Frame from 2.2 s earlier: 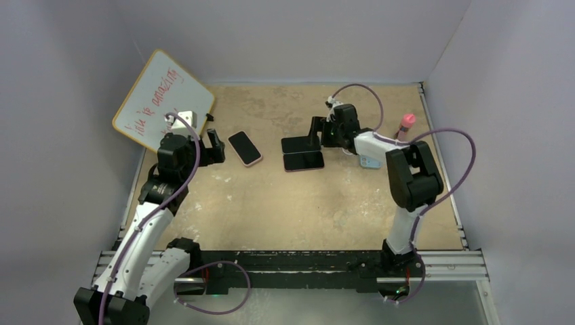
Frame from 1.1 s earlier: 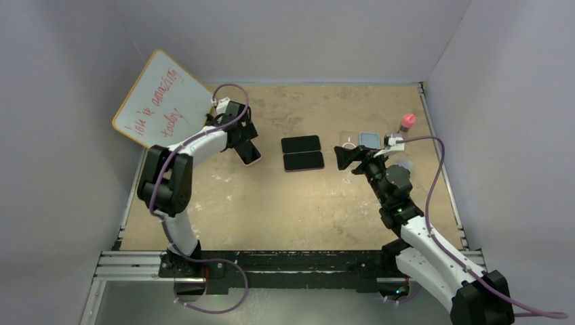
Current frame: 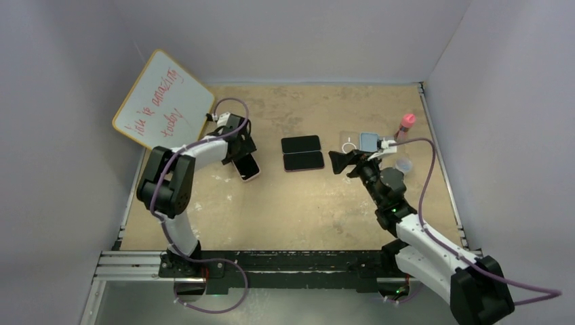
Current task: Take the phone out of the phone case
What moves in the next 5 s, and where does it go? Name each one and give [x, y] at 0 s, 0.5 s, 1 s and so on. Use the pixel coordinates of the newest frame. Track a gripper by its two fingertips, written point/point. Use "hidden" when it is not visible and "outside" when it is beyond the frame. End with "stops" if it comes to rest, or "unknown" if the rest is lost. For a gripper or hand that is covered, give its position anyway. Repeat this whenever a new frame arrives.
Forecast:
phone in pink case: [244, 164] [252, 185] [262, 189] stops
robot's left gripper: [232, 159]/[250, 150] [241, 177]/[257, 168] [254, 184]/[267, 177] [258, 180]/[269, 174] [258, 181]/[269, 175] [259, 184]/[270, 179] [258, 182]/[271, 176] [258, 181]/[271, 174] [258, 187]/[273, 178] [257, 188]/[270, 178] [255, 189]/[268, 178]
robot's right gripper: [330, 151]/[351, 150] [311, 161]/[328, 155] [286, 192]/[298, 183] [269, 205]/[276, 197] [268, 202]/[271, 199] [269, 206]/[271, 203] [269, 201]/[272, 199] [271, 198]/[273, 197] stops

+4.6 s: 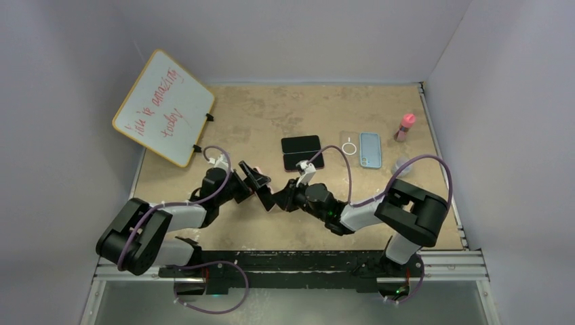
robot's left gripper: [256, 189]/[270, 178] [256, 189]/[268, 178] [257, 188]/[267, 179] [261, 186]/[272, 179] [261, 185]/[273, 179] [261, 182]/[273, 178] [263, 183]/[275, 180] [266, 182]/[277, 180] [262, 182]/[273, 184] [258, 175]/[269, 183] [265, 176]/[266, 177]
robot's right gripper: [270, 196]/[272, 195] [270, 197]/[272, 197] [269, 199]/[272, 198] [265, 209]/[275, 199] [269, 209]/[273, 204] [274, 206]/[274, 205] [265, 210]/[265, 209] [262, 204]/[262, 204] [278, 196]/[285, 188] [277, 180]/[286, 176] [272, 176]/[279, 173]

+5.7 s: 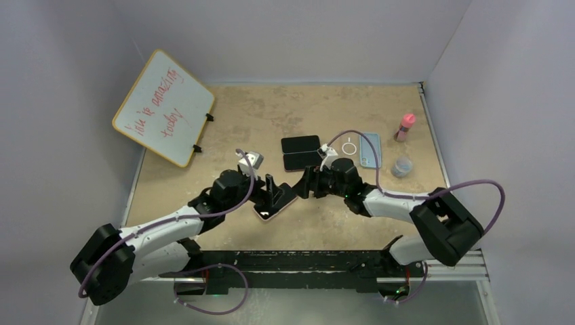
robot's left gripper: [266, 182]/[284, 190] [255, 203]/[277, 206] [262, 192]/[284, 206] [267, 192]/[285, 210] [267, 192]/[285, 209] [274, 193]/[288, 207] [277, 194]/[289, 211] [282, 185]/[292, 205] stops
robot's right gripper: [292, 189]/[305, 186] [287, 192]/[301, 187] [293, 183]/[310, 176] [306, 180]/[324, 176] [306, 179]/[325, 175] [306, 179]/[325, 175] [302, 182]/[318, 178] [295, 182]/[307, 179] [295, 174]/[306, 170] [287, 178]/[295, 175] [287, 180]/[291, 178]

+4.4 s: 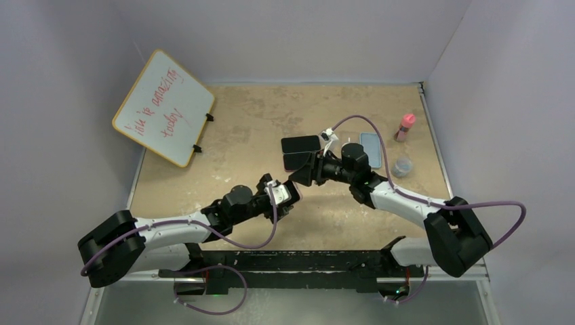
phone in pink case: [280, 196] [280, 196] [281, 194] [277, 193] [274, 187] [270, 180] [266, 163] stops
robot's left gripper: [283, 184]/[293, 205] [284, 184]/[294, 205] [283, 181]/[295, 202] [277, 182]/[289, 203] [271, 174]/[286, 193] [271, 170]/[286, 188] [280, 177]/[281, 178] [266, 164]/[281, 174] [258, 154]/[284, 159] [248, 166]/[273, 168] [249, 165]/[273, 165]
robot's right gripper: [289, 177]/[297, 174] [287, 180]/[292, 178] [287, 177]/[289, 176] [283, 178]/[284, 179] [277, 170]/[278, 171] [270, 173]/[270, 173] [266, 190]/[266, 190] [285, 176]/[298, 171] [313, 169]/[335, 165] [319, 166]/[342, 164] [319, 166]/[342, 164]

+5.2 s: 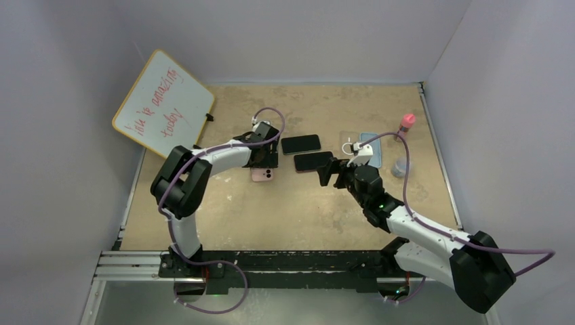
phone in pink case: [262, 162] [269, 172] [277, 185] [279, 187] [280, 188] [281, 188] [281, 188] [282, 188] [285, 189] [286, 193] [291, 198]
robot's left gripper: [253, 164]/[271, 165] [252, 175]/[270, 178] [268, 185]/[283, 193] [272, 187]/[287, 197] [274, 191]/[289, 200] [274, 188]/[292, 198] [276, 185]/[300, 196] [274, 192]/[294, 200] [279, 194]/[284, 195] [281, 197]/[284, 199] [290, 204]/[292, 207]
robot's right gripper: [318, 168]/[341, 166] [313, 171]/[334, 168] [300, 171]/[318, 167] [289, 177]/[304, 174] [290, 177]/[291, 176] [290, 174]/[290, 174] [290, 175]/[291, 175] [291, 175]/[291, 175] [291, 175]/[292, 175] [300, 169]/[317, 164] [301, 190]/[314, 174]

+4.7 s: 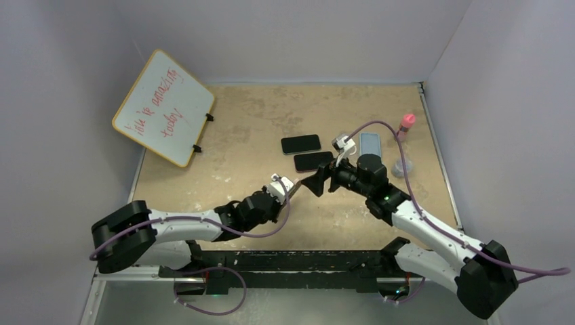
phone in pink case: [287, 196] [295, 200] [296, 208] [297, 210] [293, 203] [293, 201] [290, 203] [286, 204] [283, 209] [286, 212] [289, 202]
robot's left gripper: [284, 199]/[286, 201] [290, 203]/[292, 206] [291, 211]/[291, 215] [291, 215]/[292, 218] [287, 208]/[288, 211] [287, 200]/[288, 204] [284, 202]/[285, 206] [278, 207]/[280, 210] [279, 209]/[281, 212] [284, 214]/[285, 218] [285, 200]/[286, 203]
robot's right gripper: [302, 180]/[317, 169] [300, 198]/[308, 180] [299, 210]/[298, 197] [296, 205]/[295, 203] [291, 200]/[291, 198] [291, 199]/[291, 197] [289, 199]/[289, 198] [288, 195]/[288, 194] [292, 195]/[292, 193] [292, 199]/[292, 198] [289, 187]/[291, 182]

